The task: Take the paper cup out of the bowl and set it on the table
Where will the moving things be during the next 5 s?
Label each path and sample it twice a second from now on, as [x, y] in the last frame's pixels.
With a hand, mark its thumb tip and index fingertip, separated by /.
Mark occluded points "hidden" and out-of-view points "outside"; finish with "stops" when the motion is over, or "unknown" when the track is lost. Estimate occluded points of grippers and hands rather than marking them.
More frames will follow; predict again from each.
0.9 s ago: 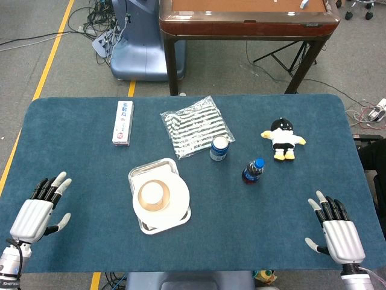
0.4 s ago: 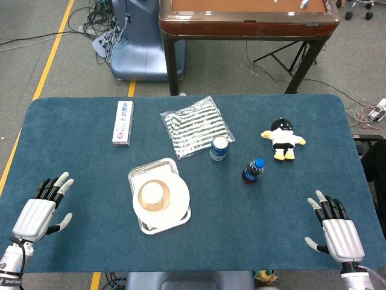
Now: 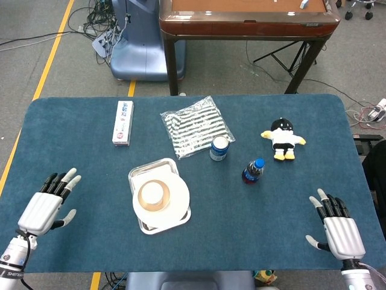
white paper cup: [153, 193] [153, 193] [153, 193] [153, 193] [153, 193] [153, 193] [152, 193] [150, 197] [149, 199] [144, 195] [138, 188]
left robot hand: [75, 210]/[80, 176] [103, 215]/[119, 188] [119, 213]/[137, 191] [130, 211]/[146, 192] [135, 211]/[149, 195] [138, 212]/[150, 198] [140, 211]/[150, 199] [142, 211]/[148, 201] [144, 211]/[146, 201] [140, 206]/[142, 197] [135, 200]/[137, 191]
right robot hand: [306, 236]/[310, 197] [309, 234]/[313, 195] [311, 231]/[316, 193] [312, 229]/[318, 191] stops

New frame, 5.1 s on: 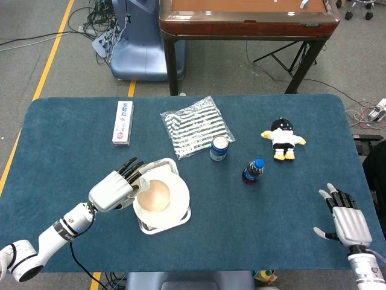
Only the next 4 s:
white paper cup: [138, 186] [134, 175] [126, 167] [116, 168] [110, 172] [115, 172] [115, 175] stops
left robot hand: [134, 199]/[136, 190] [131, 186]/[134, 177] [124, 177]/[127, 166] [114, 178]/[116, 167] [108, 181]/[110, 170] [111, 184]/[116, 170] [106, 181]/[121, 159] [72, 192]/[78, 161] [56, 197]/[52, 163]
right robot hand: [314, 228]/[320, 190] [314, 226]/[320, 189] [312, 225]/[319, 189] [309, 226]/[316, 190] [306, 227]/[312, 191] [308, 227]/[314, 192] [308, 227]/[314, 191] [307, 230]/[311, 192] [304, 234]/[307, 196]

